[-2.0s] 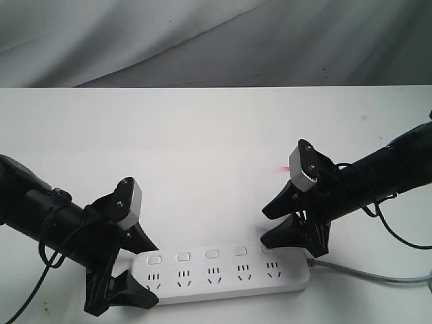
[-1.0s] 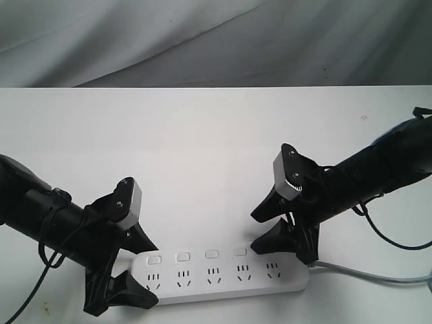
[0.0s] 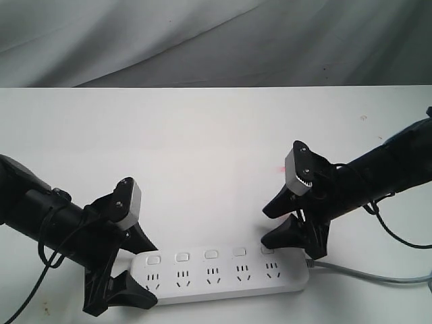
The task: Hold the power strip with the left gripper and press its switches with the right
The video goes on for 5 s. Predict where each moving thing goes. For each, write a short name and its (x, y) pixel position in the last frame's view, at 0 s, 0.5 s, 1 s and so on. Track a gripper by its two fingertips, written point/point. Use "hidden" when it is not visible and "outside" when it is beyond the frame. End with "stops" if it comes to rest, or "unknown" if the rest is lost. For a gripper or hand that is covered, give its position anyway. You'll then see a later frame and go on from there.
robot's right gripper: (262, 249)/(262, 220) (260, 222)/(263, 194) (302, 101)/(328, 78) outside outside outside outside outside outside outside outside

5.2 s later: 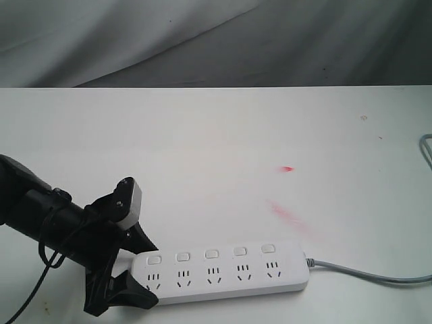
robot's left gripper: (150, 242)/(154, 283) (150, 241)/(154, 283) (150, 241)/(154, 283) (150, 241)/(154, 283) (150, 237)/(154, 293) (142, 157)/(160, 217) (97, 78)/(98, 78) outside stops

